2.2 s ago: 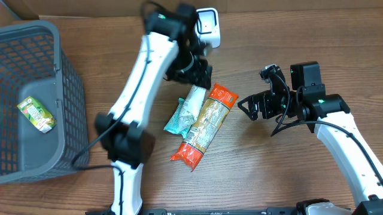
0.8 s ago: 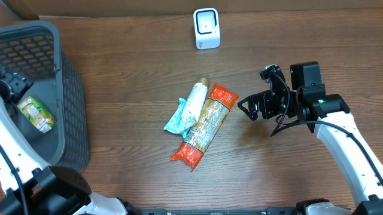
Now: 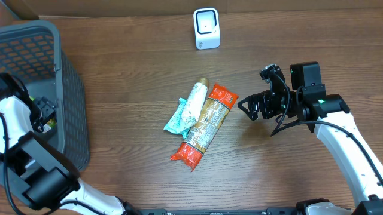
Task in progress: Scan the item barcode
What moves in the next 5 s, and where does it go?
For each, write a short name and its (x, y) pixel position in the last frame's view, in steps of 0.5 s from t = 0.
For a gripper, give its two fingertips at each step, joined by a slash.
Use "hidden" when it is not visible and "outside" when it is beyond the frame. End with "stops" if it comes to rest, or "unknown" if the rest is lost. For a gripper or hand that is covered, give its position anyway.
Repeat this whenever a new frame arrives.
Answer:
green snack pouch: (38, 113) (38, 114) (38, 115) (32, 97) (60, 113) (66, 118) (66, 118) (65, 116) (59, 112) (47, 97) (35, 72)
robot's left gripper: (34, 131)/(52, 114) (43, 130)/(52, 122) (48, 127)/(48, 126) (34, 98)/(34, 98) (7, 64)/(7, 64) (19, 102)/(34, 85) (48, 123)/(64, 108) (60, 134)/(76, 119) (62, 134)/(76, 122) (68, 130)/(69, 129) (28, 94)/(29, 93)

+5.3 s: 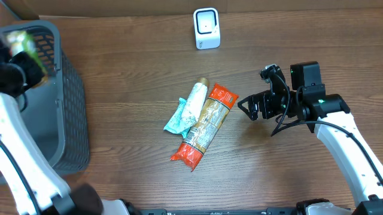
green snack pouch: (28, 57) (118, 62) (162, 88) (181, 109) (196, 112) (183, 114) stops
orange-ended spaghetti pack: (205, 127) (205, 127) (205, 127) (213, 130) (232, 140) stops
white tube with gold cap: (193, 105) (193, 105) (193, 105) (199, 106) (225, 113) stops
teal packet: (179, 119) (179, 119) (179, 119) (189, 122) (208, 127) stops
robot's left gripper: (35, 69)/(37, 68) (124, 59)/(126, 59) (158, 97)/(159, 98) (178, 117)/(179, 118) (192, 121)/(194, 120) (162, 121)/(188, 119) (151, 77)/(181, 78) (112, 83)/(147, 78) (98, 89)/(132, 80) (102, 90)/(135, 82) (102, 90)/(135, 82)
robot's right gripper: (239, 105)/(261, 96) (239, 105)/(261, 96) (239, 105)/(261, 96) (239, 105)/(261, 96) (239, 105)/(261, 96) (239, 105)/(261, 96) (237, 110)/(257, 103) (234, 109)/(253, 103) (235, 107)/(256, 104) (238, 108)/(260, 109) (241, 108)/(260, 111)

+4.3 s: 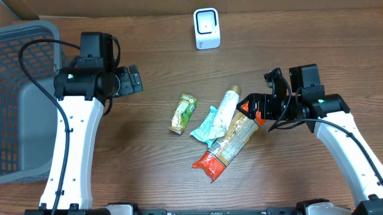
orange-ended spaghetti pack: (232, 140) (232, 140) (232, 140) (232, 140) (232, 140) (234, 139) (245, 134) (247, 133) (247, 133) (247, 133) (264, 118)
robot's right gripper: (238, 108)/(260, 108) (238, 108)/(260, 109) (262, 105)/(282, 112) (256, 120)/(274, 130) (242, 125)/(259, 133) (252, 124)/(270, 130) (274, 112)/(292, 120) (269, 105)/(287, 115) (244, 129)/(261, 137) (248, 139)/(263, 147) (273, 112)/(284, 120)

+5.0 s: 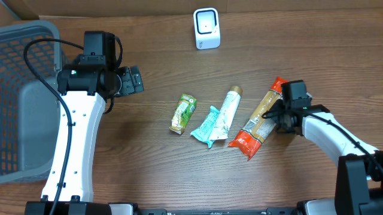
orange-ended spaghetti pack: (264, 118) (266, 118) (263, 118) (269, 125) (280, 119) (278, 122) (279, 122) (276, 121) (271, 121) (267, 54) (243, 25)
robot's right gripper: (273, 112)/(284, 120) (270, 112)/(282, 122) (267, 117)/(269, 118) (272, 120)/(273, 121) (282, 112)/(282, 112) (262, 119)/(283, 118) (269, 112)/(293, 116) (270, 122)/(281, 125) (263, 120)/(268, 121) (262, 44)/(267, 43) (232, 11)/(235, 10)

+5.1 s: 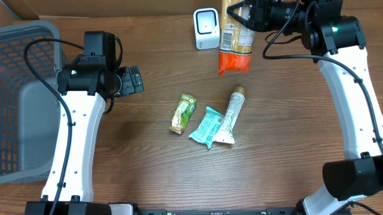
orange-ended spaghetti pack: (238, 21) (233, 11) (219, 11) (210, 8) (192, 13) (189, 18) (191, 21) (213, 24) (274, 45) (323, 81) (332, 93)
robot's right gripper: (228, 10)/(232, 10) outside outside outside (192, 15)/(194, 11) (191, 16)/(192, 11) (191, 16)/(192, 11) (200, 18)/(203, 13) (275, 47)/(281, 47) (324, 81)/(327, 86) (321, 66)/(333, 91)

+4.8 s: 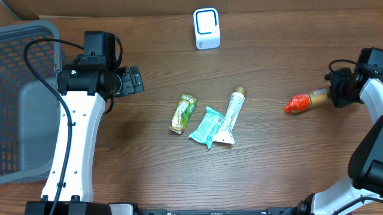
white tube with gold cap: (232, 116) (232, 116) (231, 116) (231, 116) (241, 116) (244, 116) (233, 116) (226, 117) (226, 117) (226, 117) (232, 118)
robot's right gripper: (326, 78)/(333, 96) (309, 55)/(325, 77) (242, 88)/(261, 95) (216, 117)/(233, 115) (238, 125)/(252, 124) (239, 119)/(253, 117) (229, 119)/(242, 117) (219, 122)/(238, 118) (215, 115)/(241, 111) (220, 118)/(242, 115) (224, 119)/(238, 118)

